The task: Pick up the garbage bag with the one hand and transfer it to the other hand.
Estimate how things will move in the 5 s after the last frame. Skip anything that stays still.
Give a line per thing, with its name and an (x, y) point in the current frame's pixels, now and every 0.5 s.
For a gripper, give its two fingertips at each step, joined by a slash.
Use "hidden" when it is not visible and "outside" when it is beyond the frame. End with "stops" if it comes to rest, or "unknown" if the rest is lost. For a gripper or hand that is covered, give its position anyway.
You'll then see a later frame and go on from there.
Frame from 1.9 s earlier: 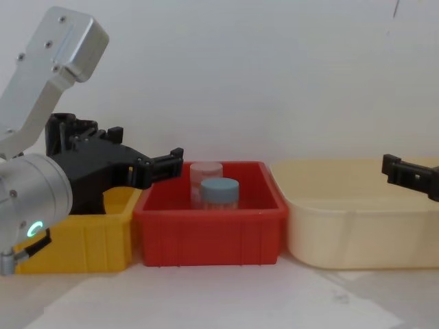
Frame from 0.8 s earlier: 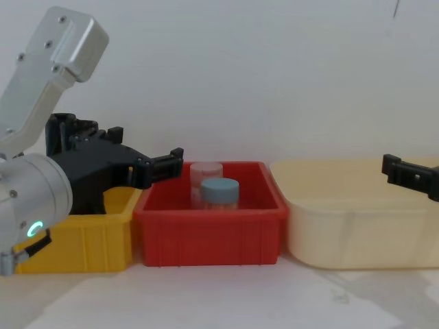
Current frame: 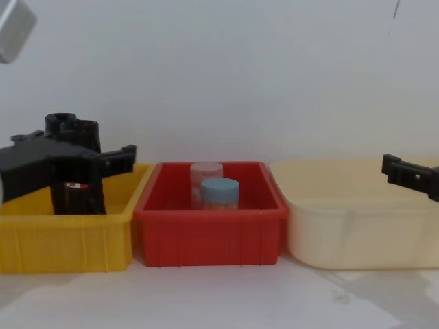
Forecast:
black garbage bag roll: (84, 181) (84, 181) (84, 181) (84, 181) (84, 181) (78, 180) (89, 158) (127, 83) (183, 57) (233, 61) (264, 67)
robot's left gripper: (78, 134)/(137, 151) (53, 126)/(110, 140) (49, 135)/(105, 150) (52, 148)/(105, 163) (59, 154)/(110, 169) (68, 158)/(105, 169) (86, 137)/(110, 145) (122, 58)/(142, 66) (183, 24)/(201, 31) (238, 33)/(254, 39) (272, 35)/(286, 41)
robot's right gripper: (384, 160)/outside (384, 160)/outside (384, 160)/outside (384, 160)/outside (384, 160)/outside (384, 160)/outside (384, 160)/outside (384, 160)/outside (373, 150)/(432, 140) (343, 132)/(394, 123) (308, 118)/(352, 112)

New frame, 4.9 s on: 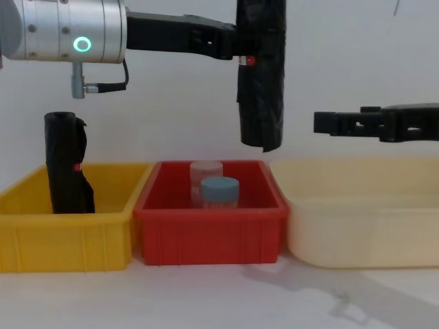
black garbage bag roll: (261, 66) (276, 69) (288, 73) (291, 78) (292, 82) (288, 82) (308, 87) (326, 89) (341, 81) (367, 85) (326, 172)
robot's left gripper: (267, 35)/(281, 42) (284, 35)/(297, 42) (296, 37)/(308, 43) (303, 44)/(315, 50) (303, 48)/(316, 54) (300, 47)/(312, 53) (298, 48)/(310, 54) (294, 44)/(317, 56) (263, 35)/(294, 46) (205, 18)/(237, 25) (167, 11)/(200, 16)
robot's right gripper: (313, 118)/(358, 111) (295, 122)/(336, 115) (278, 119)/(319, 115) (255, 111)/(296, 109) (243, 121)/(285, 119) (246, 139)/(283, 138) (252, 145)/(278, 144) (251, 136)/(277, 137) (269, 124)/(295, 127) (304, 128)/(329, 130) (339, 125)/(380, 126)

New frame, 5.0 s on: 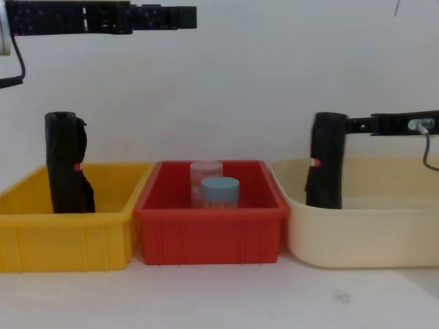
black garbage bag roll: (326, 172) (311, 186) stops
robot's left gripper: (167, 11)/(200, 16) (156, 8)/(189, 14) (152, 8)/(185, 13) stops
robot's right gripper: (339, 125)/(380, 126) (373, 103)/(423, 101) (365, 97)/(416, 91) (316, 106)/(364, 99) (221, 107)/(272, 101) (168, 117)/(222, 110) (150, 143)/(203, 132) (161, 160)/(211, 148) (186, 173)/(233, 160) (198, 190)/(243, 175) (199, 198)/(245, 183)

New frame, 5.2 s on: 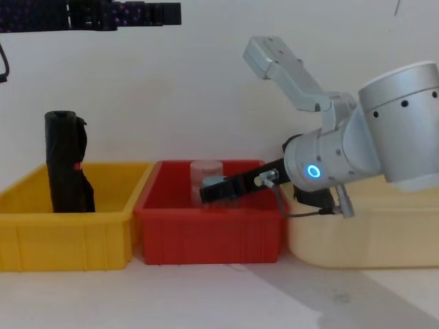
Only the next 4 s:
toothpick jar with blue lid: (220, 206) (223, 205) (229, 188) (252, 144) (333, 102) (375, 195) (361, 204) stops
robot's left gripper: (151, 7)/(184, 12) (151, 7)/(184, 12) (151, 7)/(184, 12) (151, 7)/(184, 12) (151, 7)/(184, 12) (151, 7)/(184, 12) (151, 9)/(184, 14) (154, 24)/(187, 30) (155, 30)/(188, 36)
robot's right gripper: (200, 195)/(246, 181) (202, 183)/(238, 176) (204, 181)/(235, 177) (235, 115)/(267, 117) (322, 70)/(354, 76) (346, 74)/(394, 82) (314, 60)/(365, 64) (257, 53)/(312, 58) (233, 50)/(291, 57)

